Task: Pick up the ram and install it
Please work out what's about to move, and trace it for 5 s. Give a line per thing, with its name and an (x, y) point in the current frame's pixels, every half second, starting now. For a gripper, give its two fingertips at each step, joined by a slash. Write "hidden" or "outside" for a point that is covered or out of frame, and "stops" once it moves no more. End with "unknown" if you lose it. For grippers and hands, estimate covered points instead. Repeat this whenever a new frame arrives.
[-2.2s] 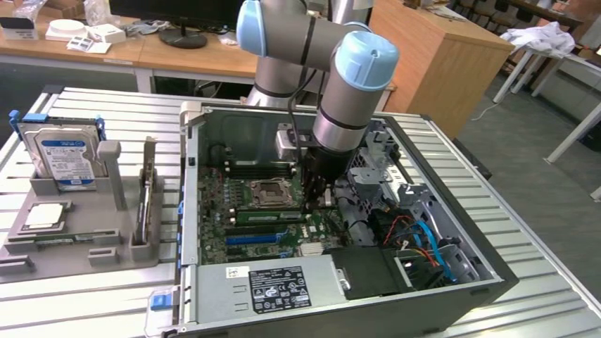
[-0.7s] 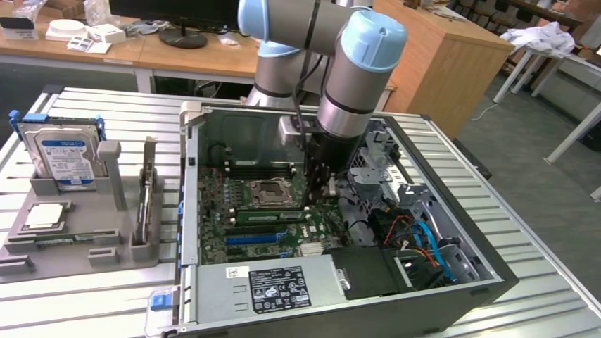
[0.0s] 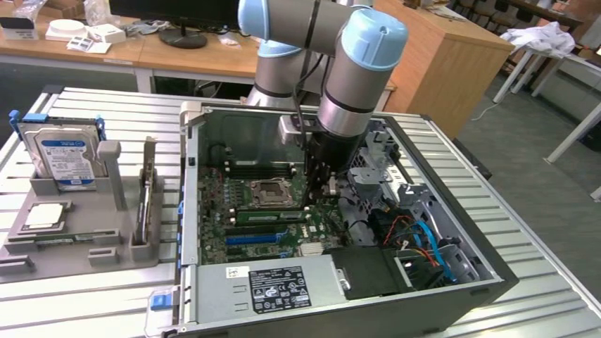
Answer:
gripper: (308, 204)/(308, 204) (304, 204)/(304, 204) (296, 204)/(296, 204) (290, 204)/(290, 204) (283, 204)/(283, 205) (276, 204)/(276, 205) (270, 205)/(270, 205) (265, 205)/(265, 205) stops

